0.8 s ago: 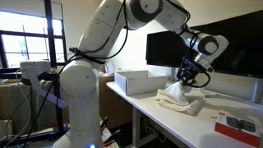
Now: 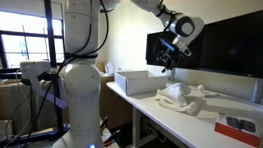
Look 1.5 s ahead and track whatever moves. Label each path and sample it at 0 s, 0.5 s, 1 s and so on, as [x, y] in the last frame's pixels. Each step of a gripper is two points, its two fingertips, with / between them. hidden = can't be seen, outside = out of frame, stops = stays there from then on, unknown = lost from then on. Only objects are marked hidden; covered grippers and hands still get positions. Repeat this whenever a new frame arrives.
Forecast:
gripper: [163, 72]/[156, 65] [156, 73]/[151, 67] [164, 75]/[159, 69] [170, 65]/[163, 63]

